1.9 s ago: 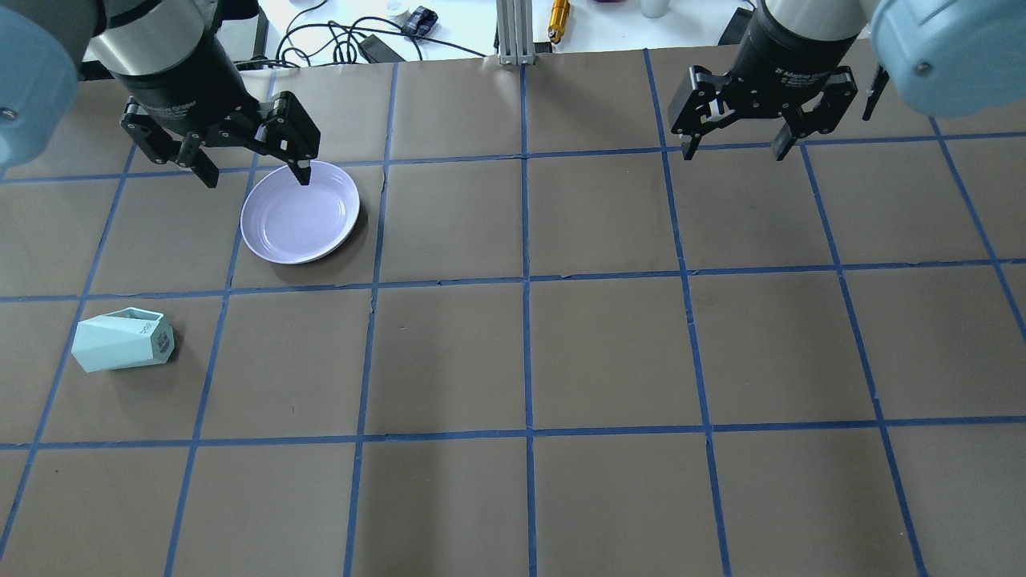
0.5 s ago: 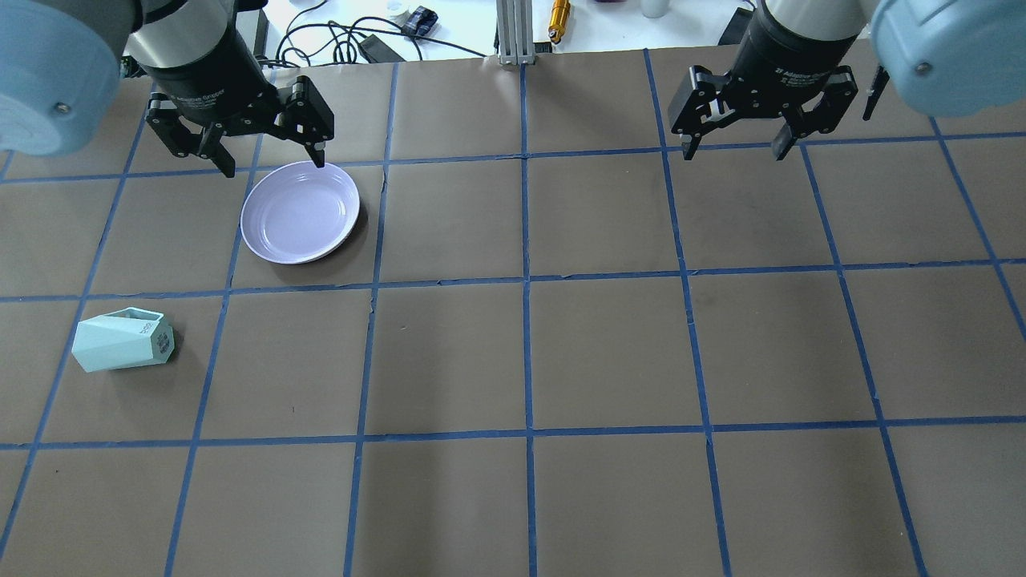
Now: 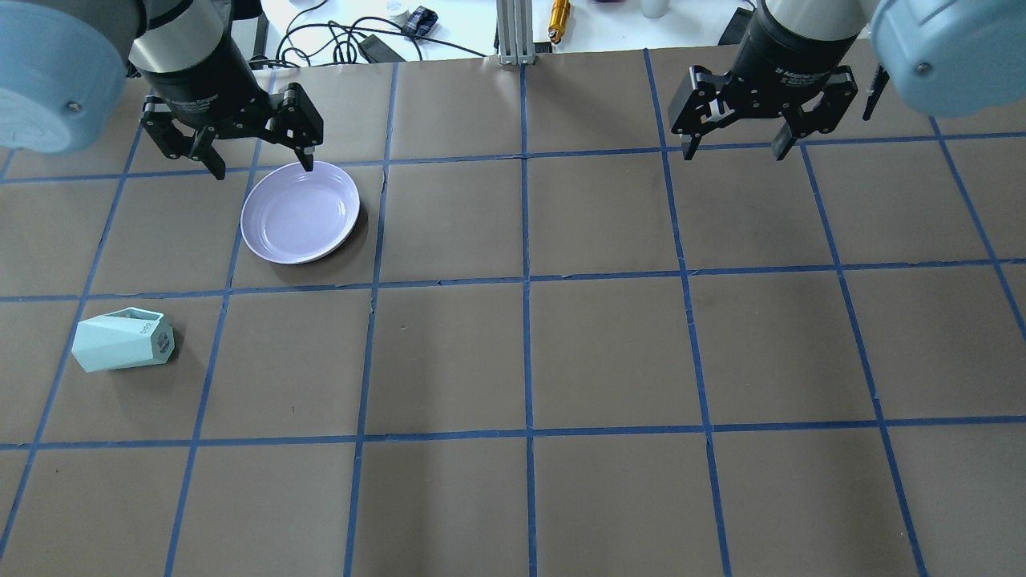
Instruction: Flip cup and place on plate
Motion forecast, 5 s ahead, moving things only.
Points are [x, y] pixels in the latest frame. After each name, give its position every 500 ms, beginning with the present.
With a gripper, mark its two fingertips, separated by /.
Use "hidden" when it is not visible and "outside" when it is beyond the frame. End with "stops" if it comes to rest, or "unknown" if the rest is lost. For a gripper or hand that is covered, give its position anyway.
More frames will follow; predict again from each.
mint green faceted cup: [123, 340] [123, 340] [123, 340] [123, 340] [123, 340] [123, 340] [123, 340] [123, 340] [118, 332] [111, 319] [122, 266]
robot's left gripper: [224, 174]/[304, 166] [127, 185]/[207, 181] [57, 220]/[130, 211] [24, 269]/[82, 255] [16, 293]/[59, 278] [39, 306]/[68, 291] [63, 323]/[85, 312] [92, 337]/[105, 323] [111, 332]/[115, 324] [104, 308]/[104, 307] [114, 253]/[115, 252]

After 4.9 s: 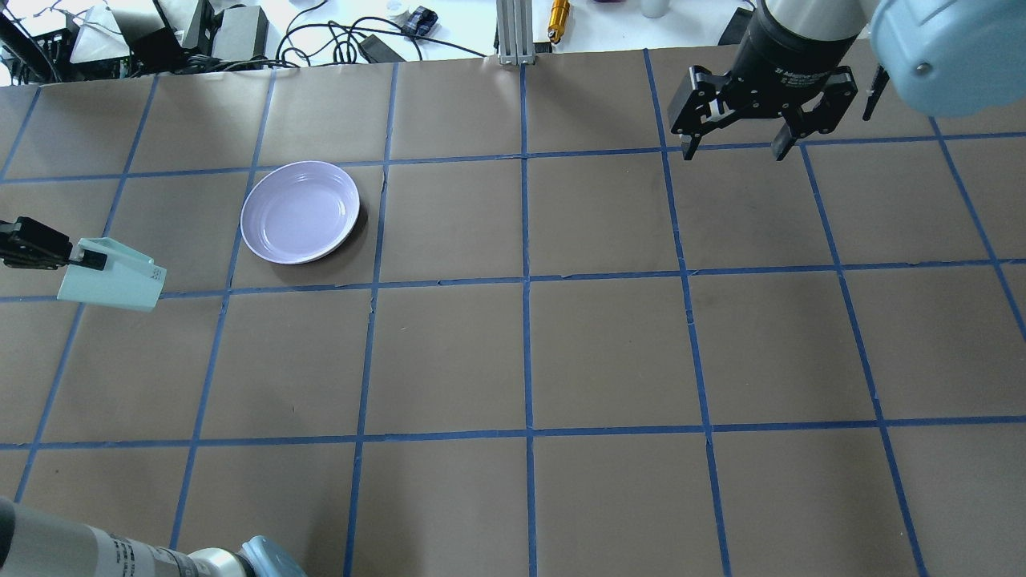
mint green faceted cup: [111, 276] [172, 220] [236, 185] [268, 192] [274, 201] [276, 202] [282, 204] stops
robot's left gripper: [107, 264]/[108, 263] [174, 208]/[175, 207] [255, 179]/[256, 180] [293, 194]/[295, 195] [292, 205]/[294, 206] [294, 204]/[296, 205] [300, 205]/[301, 206] [301, 203]/[308, 206] [274, 170]/[313, 190] [265, 161]/[325, 175] [251, 167]/[326, 161]

